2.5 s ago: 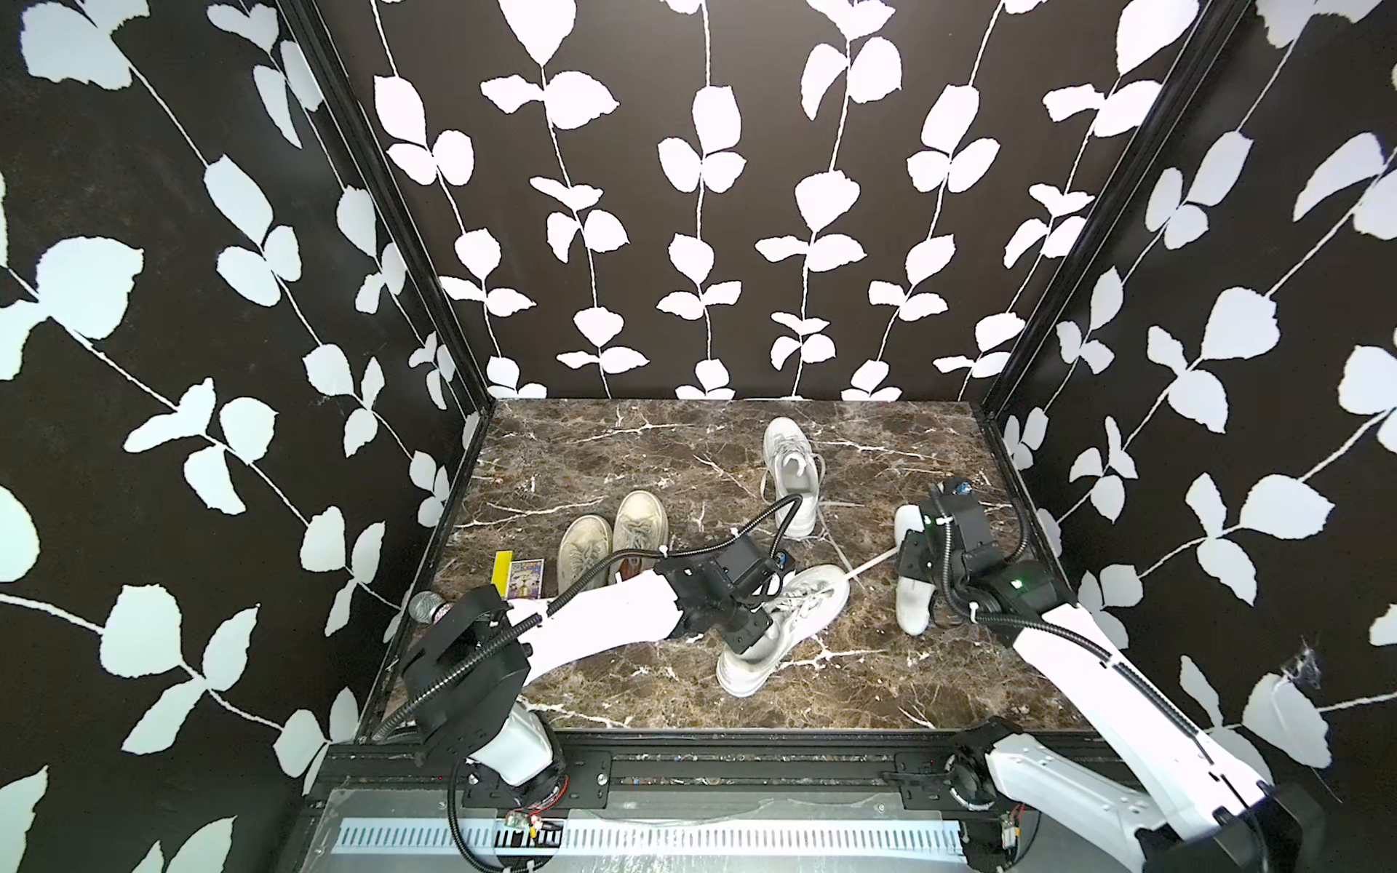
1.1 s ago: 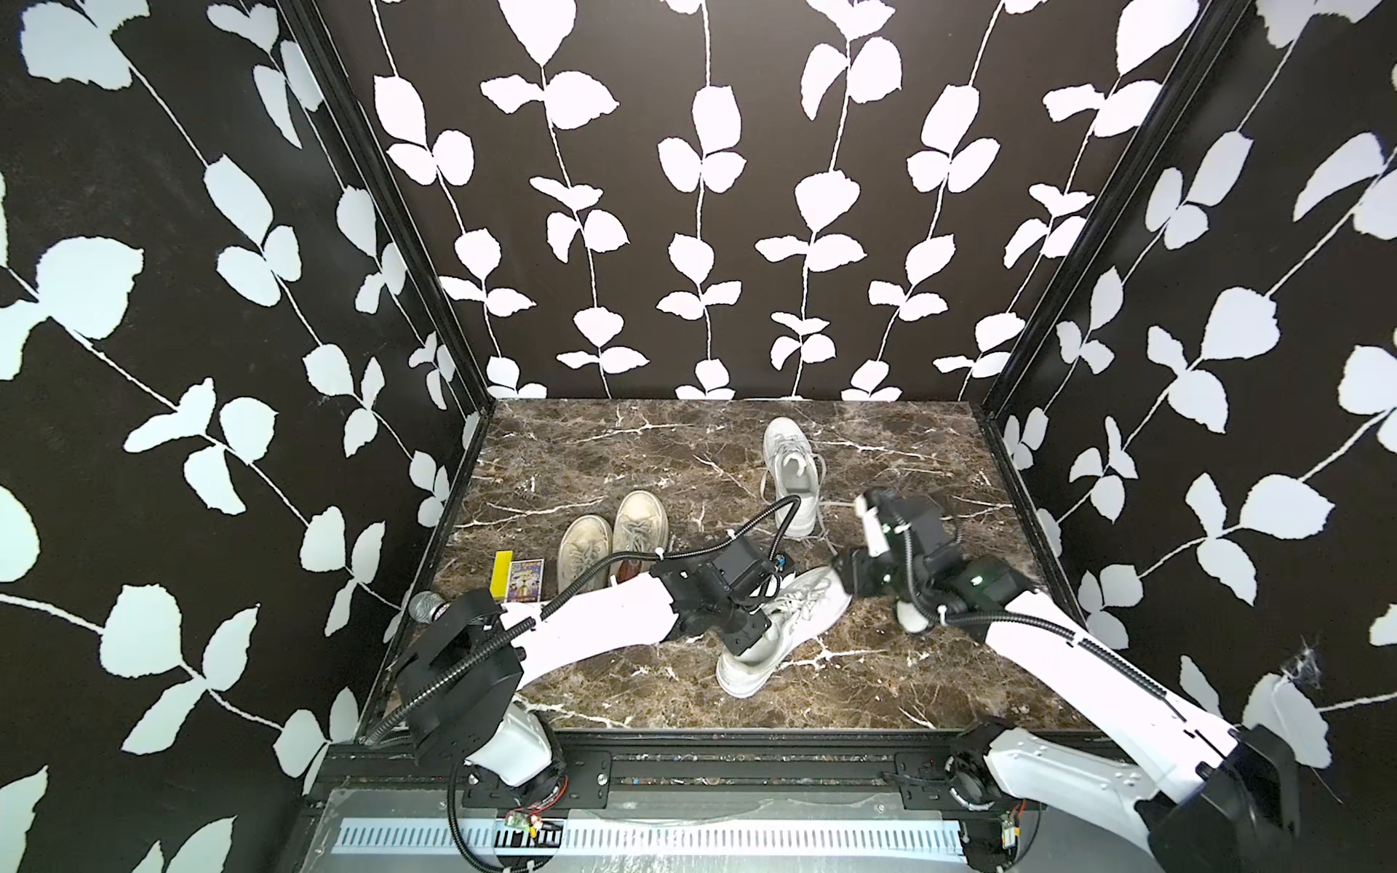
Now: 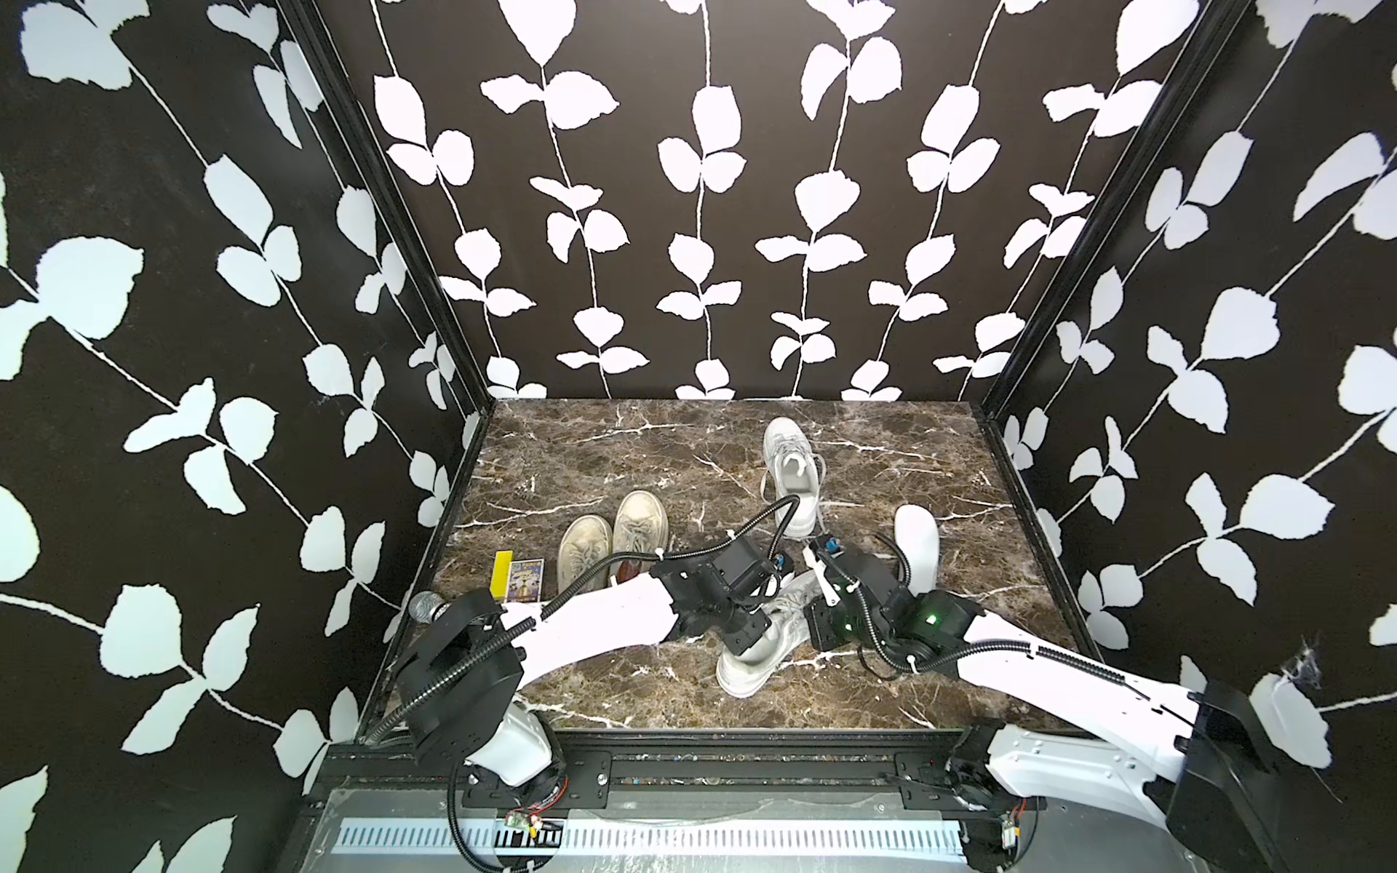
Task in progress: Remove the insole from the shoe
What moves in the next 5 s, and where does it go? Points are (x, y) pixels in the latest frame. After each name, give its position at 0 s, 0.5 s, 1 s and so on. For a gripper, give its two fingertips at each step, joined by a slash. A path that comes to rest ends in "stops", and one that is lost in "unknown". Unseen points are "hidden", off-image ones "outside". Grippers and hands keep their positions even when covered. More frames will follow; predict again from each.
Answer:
robot's right gripper: (805, 613)/(807, 612) (830, 609)/(831, 608) (874, 582)/(876, 582) (907, 556)/(909, 557) (900, 550)/(901, 551) (837, 564)/(877, 557) (795, 605)/(830, 586) (793, 614)/(824, 596) (798, 594)/(820, 584) (791, 590)/(815, 580) (786, 560)/(823, 555)

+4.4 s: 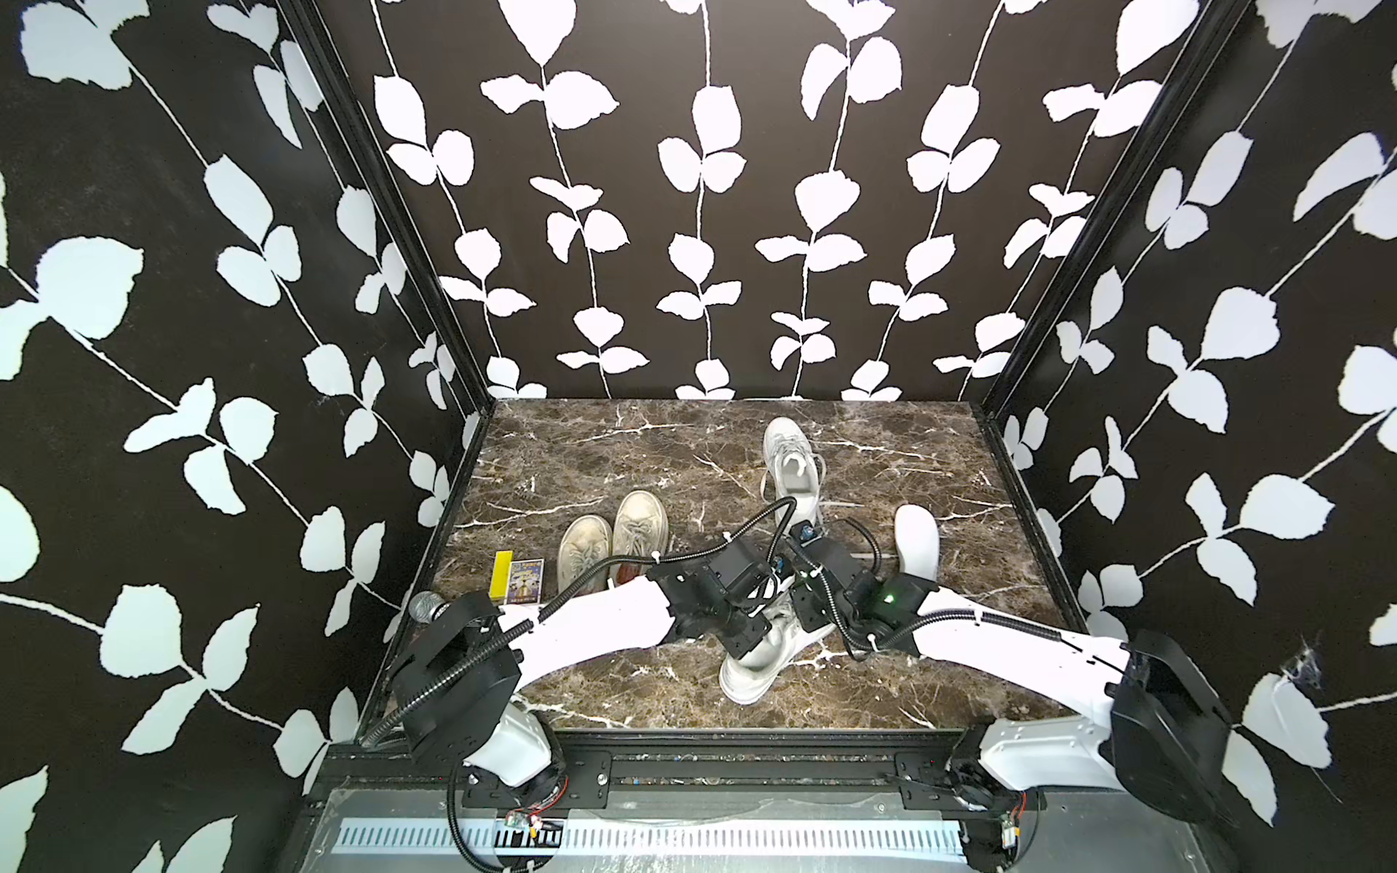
white sneaker: (784, 637) (785, 640) (787, 643) (779, 642) (757, 620) (750, 604) (760, 600) stops
white insole: (781, 639) (783, 643) (785, 645) (777, 644) (755, 623) (749, 608) (760, 605) stops
robot's left gripper: (759, 628)/(760, 629) (755, 626)/(756, 628) (759, 634)/(760, 636) (748, 641)/(750, 643) (729, 623)/(730, 624) (725, 601)/(727, 602) (739, 595)/(760, 601) (736, 577)/(758, 585) (742, 580)/(756, 586) stops
robot's right gripper: (793, 592)/(816, 582) (786, 570)/(819, 564) (779, 524)/(823, 524) (755, 454)/(803, 456) (781, 492)/(830, 492) (766, 573)/(804, 566) (762, 589)/(790, 583) (771, 593)/(788, 590) (769, 596)/(786, 591) (808, 587)/(812, 587) (798, 589)/(804, 588)

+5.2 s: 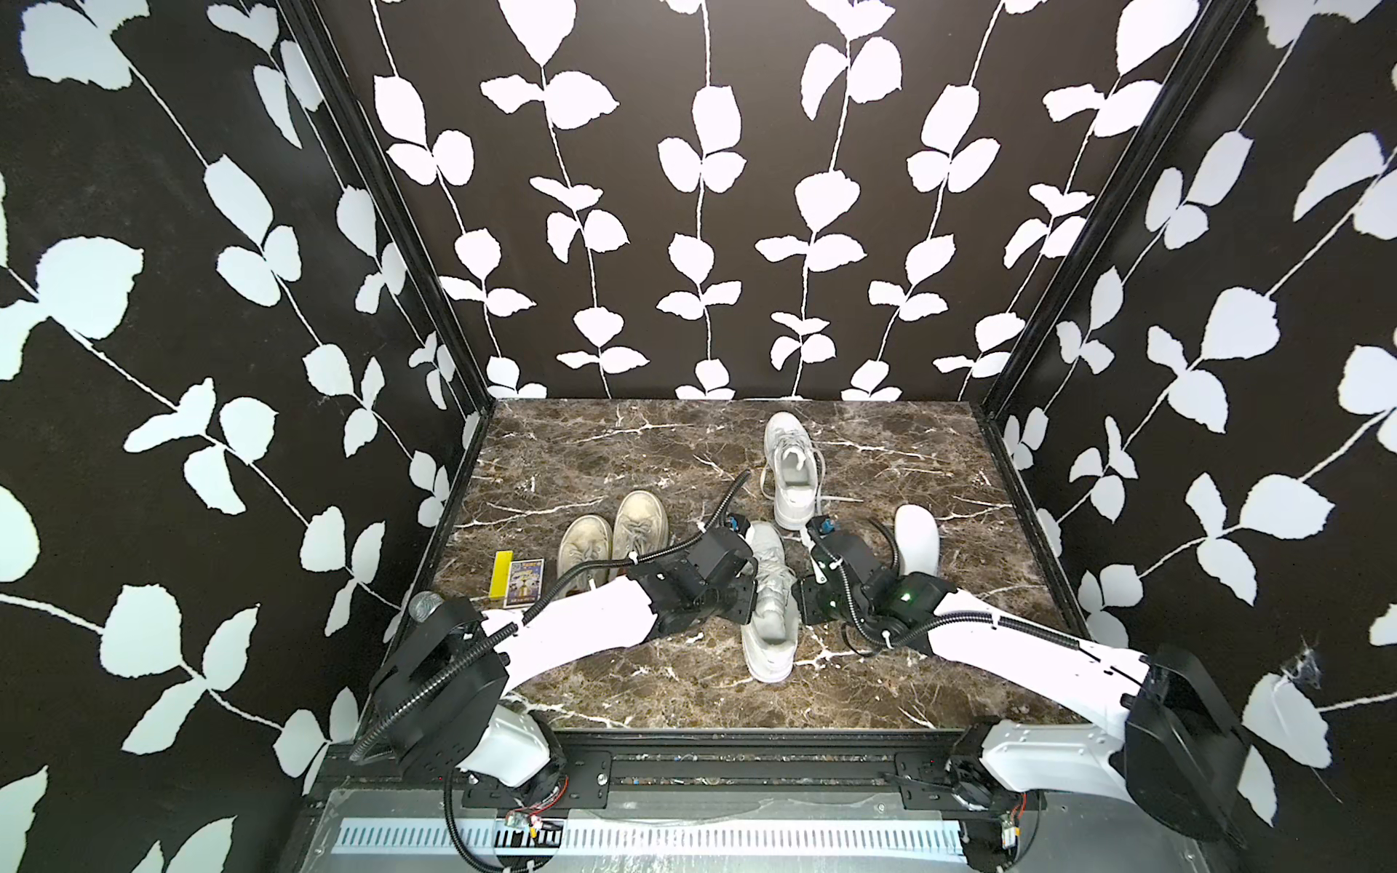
robot's right gripper: (794, 590)/(807, 588) (775, 616)/(810, 601) (766, 615)/(805, 597) (773, 595)/(811, 582) (772, 585)/(808, 574) (773, 585)/(807, 575) (771, 602)/(794, 596) (760, 614)/(775, 610) (770, 603)/(783, 600) (779, 592)/(793, 590) (776, 588)/(790, 586)

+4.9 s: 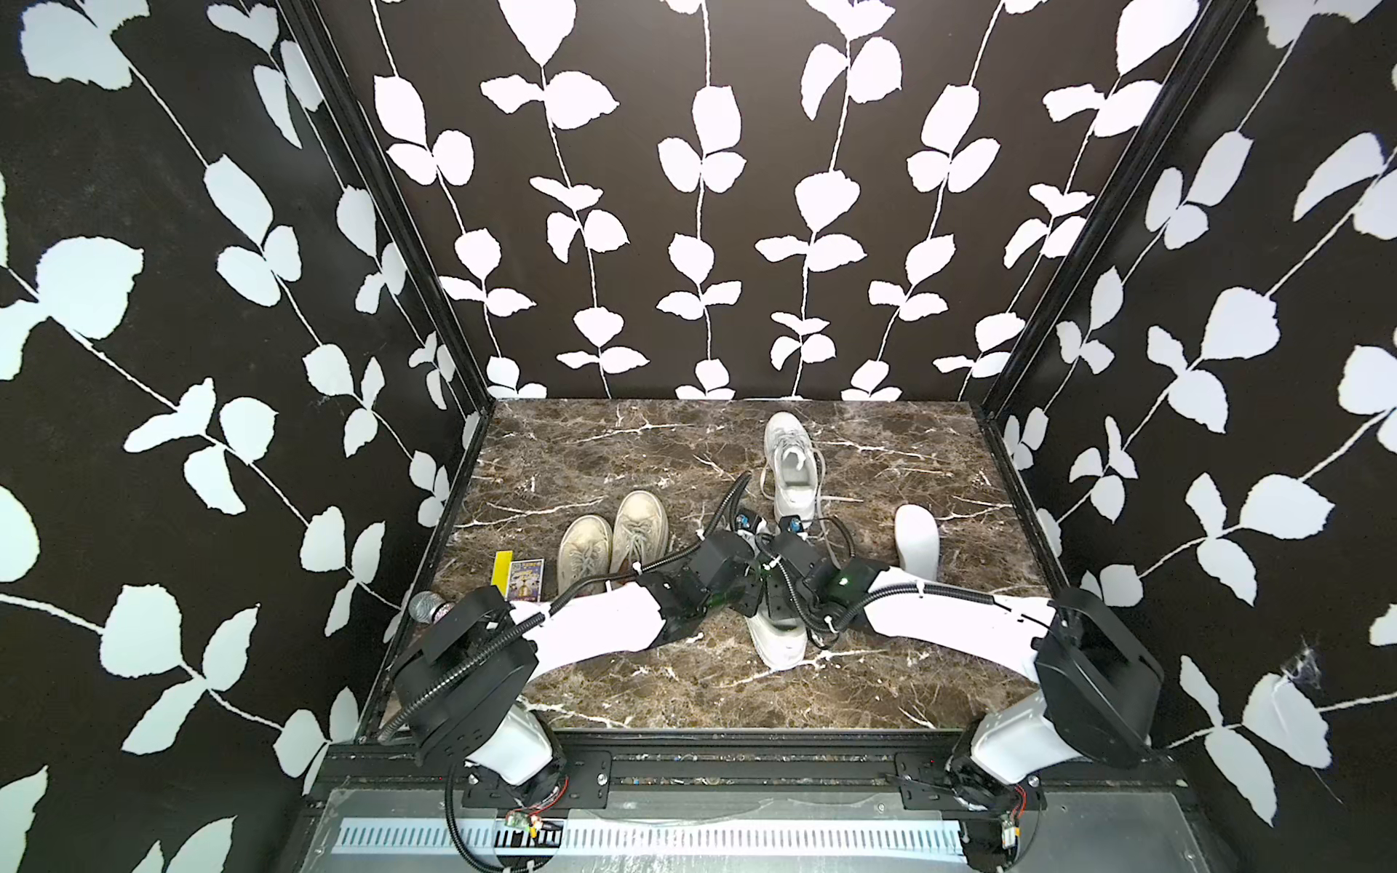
white insole: (773, 596) (773, 596) (770, 596) (765, 600) (762, 600) (762, 600) (764, 602) (762, 599) (765, 593) (770, 590) (786, 570)
robot's right gripper: (778, 588)/(792, 587) (775, 588)/(782, 587) (775, 589)/(776, 588) (766, 588)/(768, 588) (765, 584)/(766, 584) (758, 585)/(759, 585) (763, 587)/(764, 587) (763, 586)/(764, 586) (759, 581)/(760, 580) (777, 577)/(779, 576) (798, 572)/(799, 571)

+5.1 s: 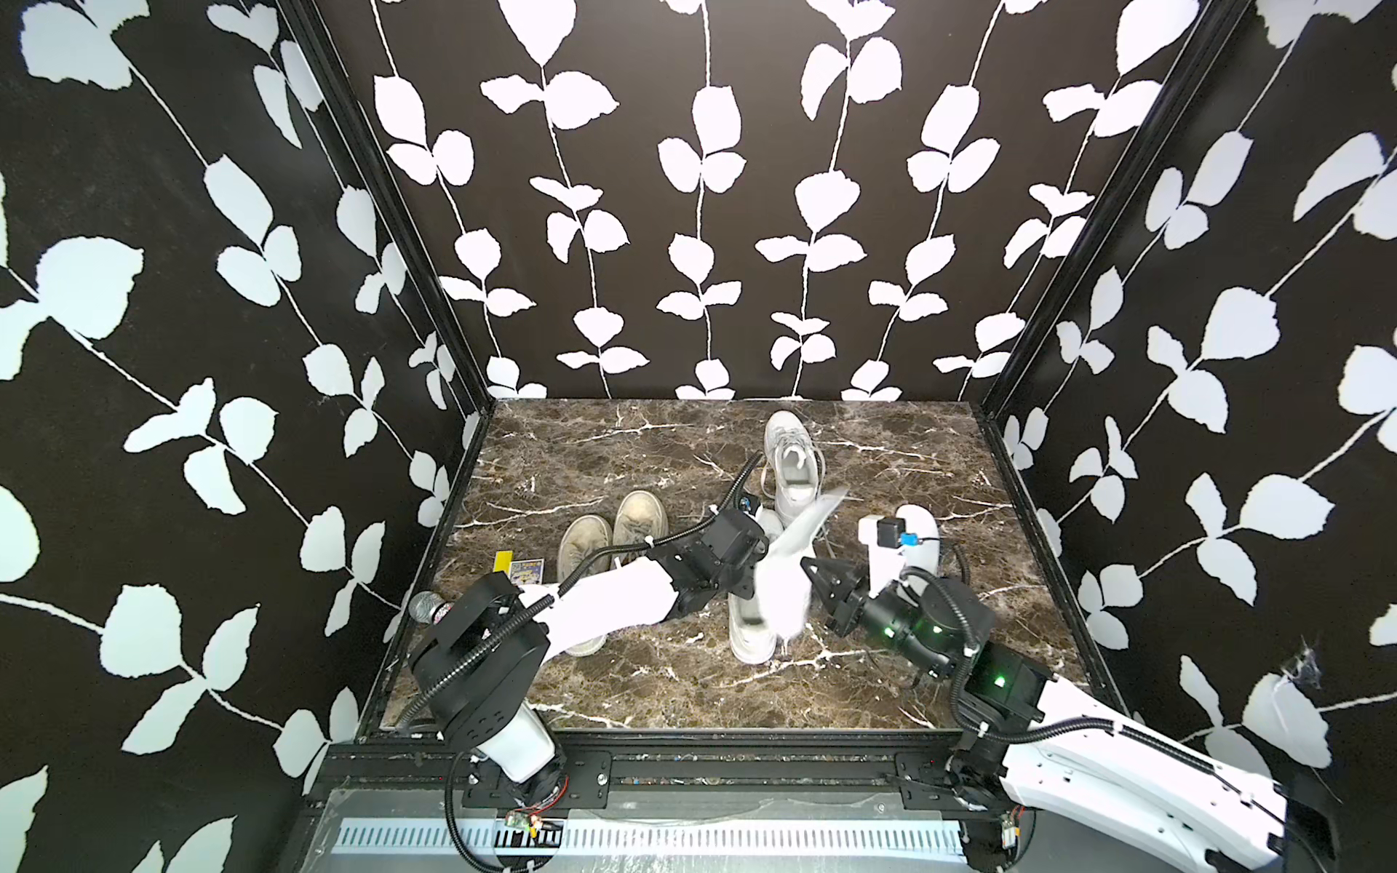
white sneaker: (753, 585) (751, 585) (744, 581) (738, 583) (732, 585) (731, 563) (737, 501) (750, 473) (774, 464) stops
white sneaker: (792, 469) (792, 469) (792, 469) (792, 469) (792, 469) (792, 469) (792, 469) (798, 467) (820, 467) stops
white insole: (790, 565) (812, 541) (843, 538) (857, 552) (867, 571) (873, 583) stops
robot's left gripper: (743, 557)/(746, 558) (738, 555)/(742, 557) (726, 555)/(730, 557) (720, 557)/(724, 558) (717, 557)/(720, 558) (716, 537)/(719, 539) (729, 465)/(733, 466) (748, 442)/(752, 443) (776, 433)/(779, 434) (772, 436)/(788, 439) (700, 425)/(736, 431)
robot's right gripper: (802, 561)/(803, 560) (828, 552)/(829, 552) (862, 529)/(864, 529) (871, 554)/(872, 555) (887, 574)/(891, 575) (879, 556)/(908, 566) (872, 561)/(907, 573) stops

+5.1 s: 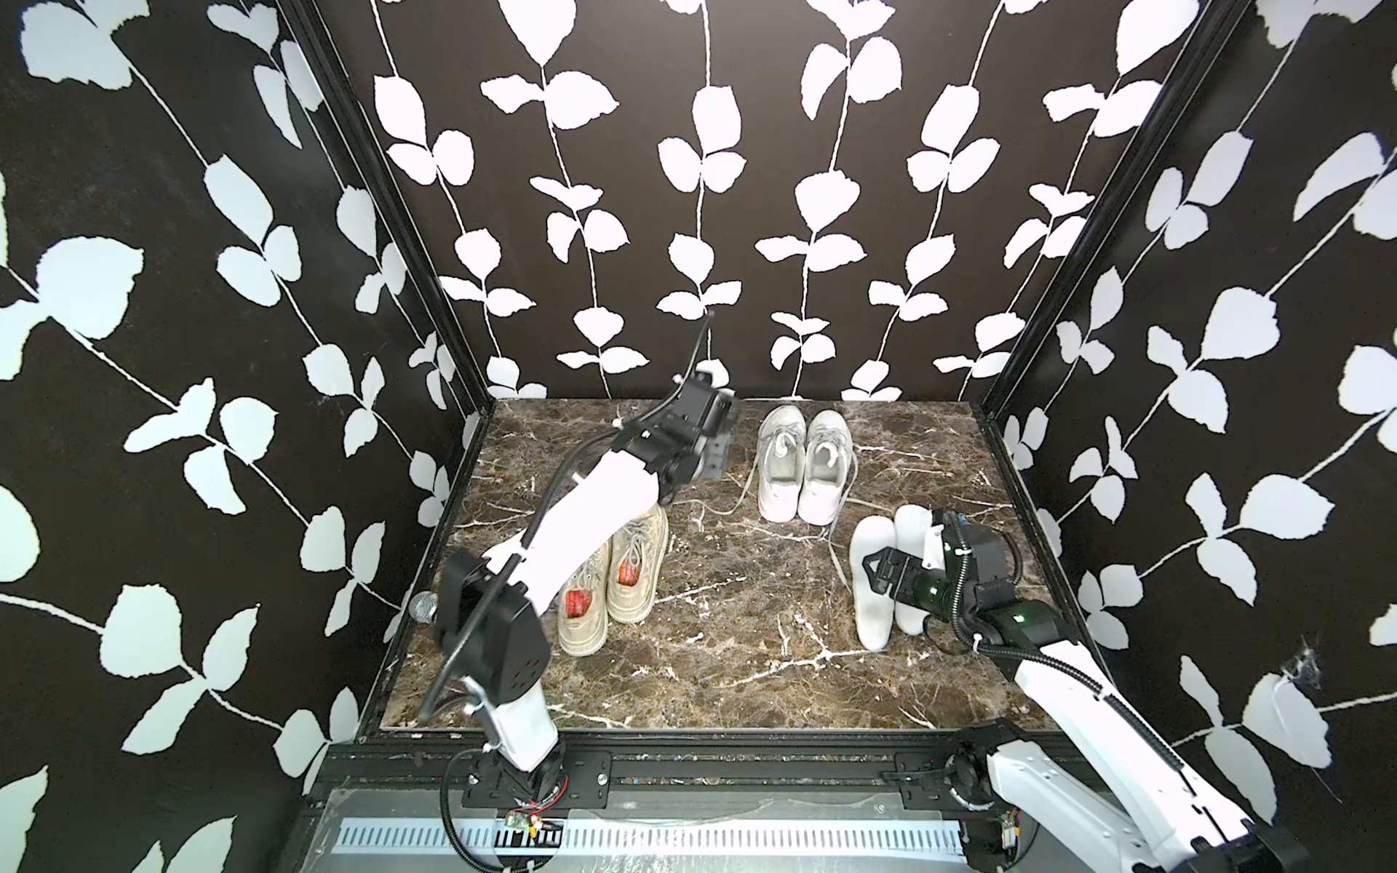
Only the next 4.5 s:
beige sneaker with red insole: (637, 557) (637, 557) (637, 557) (638, 556) (670, 550) (729, 565) (769, 584) stops
robot's left gripper: (680, 442)/(717, 448) (606, 548)/(640, 556) (606, 564)/(625, 568) (620, 567)/(621, 568) (653, 558)/(654, 558) (733, 575)/(734, 575) (770, 591)/(771, 591) (753, 591)/(764, 595) stops
robot's right gripper: (864, 562)/(905, 576) (844, 565)/(884, 577) (840, 567)/(882, 578) (841, 569)/(882, 579) (841, 569)/(882, 579) (838, 572)/(879, 582) (830, 577)/(866, 585) (807, 569)/(831, 572) (780, 566)/(799, 566) (763, 565)/(787, 563)

